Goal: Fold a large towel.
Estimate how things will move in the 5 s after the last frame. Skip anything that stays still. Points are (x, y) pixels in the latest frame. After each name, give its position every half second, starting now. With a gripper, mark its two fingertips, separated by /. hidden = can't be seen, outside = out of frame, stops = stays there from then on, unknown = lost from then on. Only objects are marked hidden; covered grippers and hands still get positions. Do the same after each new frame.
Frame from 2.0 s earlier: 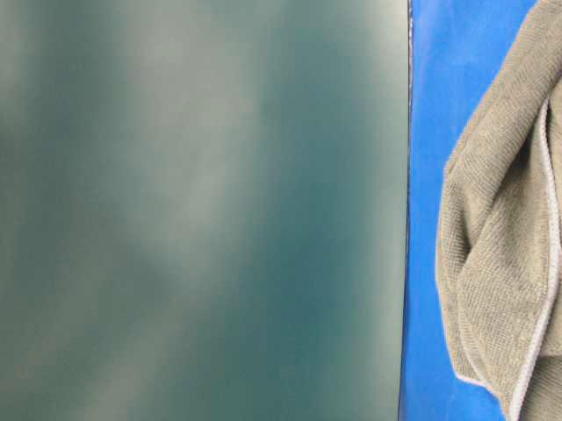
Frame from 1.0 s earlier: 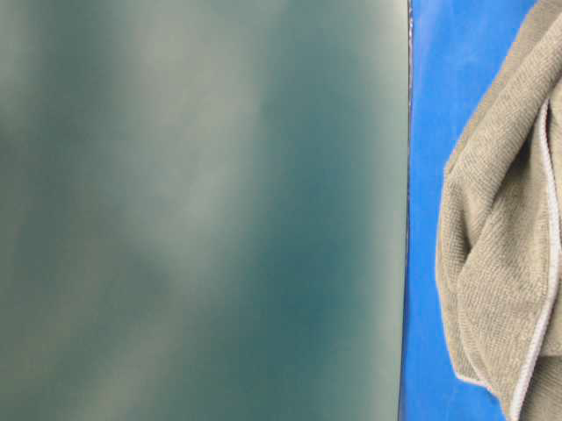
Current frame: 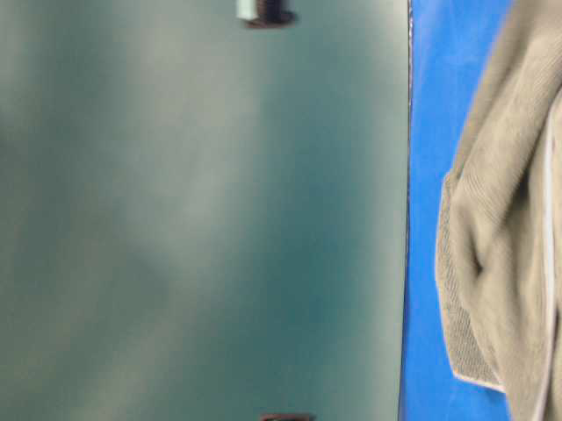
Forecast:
large grey-beige towel: (509, 224) (404, 213) (299, 202) (239, 211) (248, 216) (282, 210) (313, 210) (361, 210) (447, 210) (485, 210) (495, 209)

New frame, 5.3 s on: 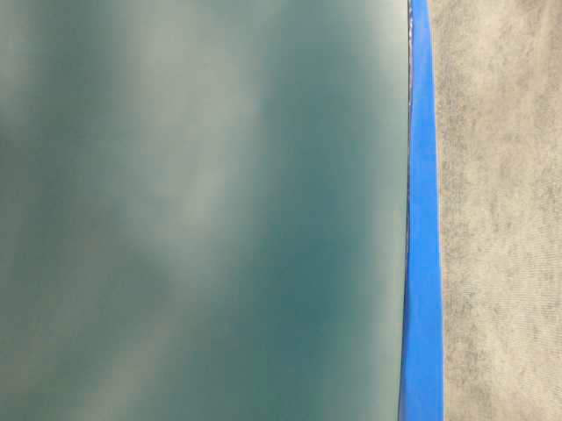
large grey-beige towel: (501, 209) (501, 209) (501, 209) (500, 209) (484, 209) (423, 210) (355, 234) (302, 168) (327, 59) (362, 19) (434, 85)
right gripper: outside outside (458, 2)/(461, 0) outside outside outside (184, 90)/(191, 84) (141, 91)/(147, 85) (163, 67)/(168, 62) outside (334, 196)/(339, 189)

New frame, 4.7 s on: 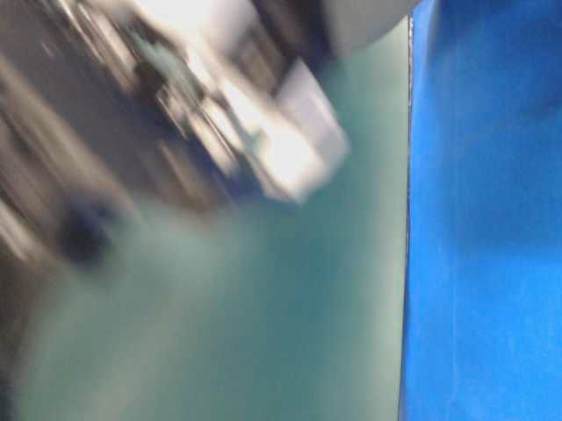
large grey-beige towel: (369, 18) (478, 131) (484, 138) (489, 145) (492, 149) (492, 149) (492, 149) (486, 148) (470, 145) (446, 139) (470, 143)
left gripper: outside outside outside outside (291, 331)/(304, 346) (343, 291)/(351, 302) (395, 251)/(399, 259) (409, 230)/(410, 236) (365, 238)/(366, 246) (328, 245)/(329, 256) (387, 260)/(388, 283)
right gripper: outside (334, 196)/(339, 189) (293, 165)/(299, 159) (253, 134)/(258, 129) (256, 107)/(262, 102) (325, 85)/(329, 79) (394, 63)/(397, 55) (418, 52)/(421, 43) (372, 57)/(377, 49) (324, 30)/(330, 23) outside

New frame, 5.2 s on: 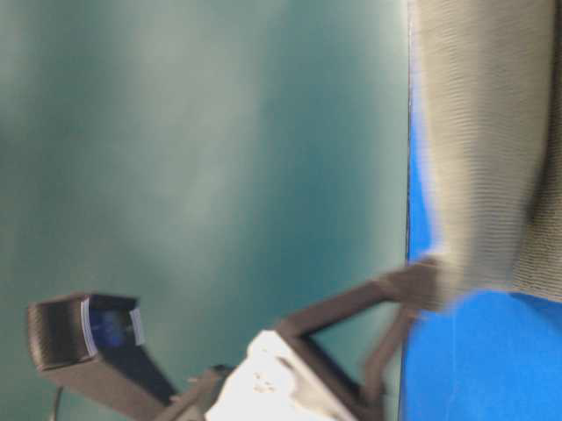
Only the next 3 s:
large grey-beige towel: (494, 147) (529, 147) stops
left gripper: (438, 268)/(438, 298) outside outside outside (256, 371)/(267, 390) outside outside

